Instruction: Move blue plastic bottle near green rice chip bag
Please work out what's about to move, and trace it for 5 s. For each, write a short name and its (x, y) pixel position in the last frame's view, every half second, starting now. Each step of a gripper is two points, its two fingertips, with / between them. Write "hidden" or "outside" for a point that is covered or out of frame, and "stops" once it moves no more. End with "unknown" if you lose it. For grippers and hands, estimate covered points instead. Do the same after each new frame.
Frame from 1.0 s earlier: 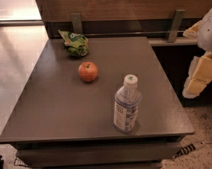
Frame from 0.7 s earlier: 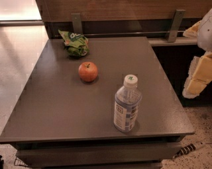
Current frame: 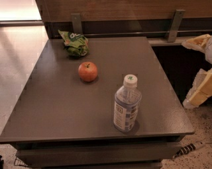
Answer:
blue plastic bottle: (128, 105) (128, 105) (128, 105) (128, 105) (128, 105) (128, 105) (128, 105) (127, 104) (126, 104) (129, 92) (137, 63)
robot gripper: (183, 44)/(186, 106) (163, 55)/(164, 114) (155, 61)/(154, 119) (151, 64)/(149, 122) (148, 69)/(141, 129) (139, 79)/(130, 128) (130, 88)/(119, 127) (124, 97)/(118, 118) (123, 98)/(118, 117) (127, 88)/(121, 106) (136, 62)/(130, 77)

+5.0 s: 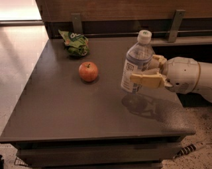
blue plastic bottle: (137, 63) (131, 28) (127, 16) (123, 11) (120, 13) (114, 21) (108, 31) (106, 33) (105, 34) stops
robot gripper: (136, 62)/(130, 77) (131, 28)/(124, 38) (126, 16)/(119, 25) (122, 12)/(116, 20) (119, 13)/(112, 20) (112, 21)/(107, 27) (107, 30)/(101, 35) (104, 33)/(99, 37) (103, 34)/(98, 39) (102, 34)/(97, 39) (102, 33)/(96, 40)

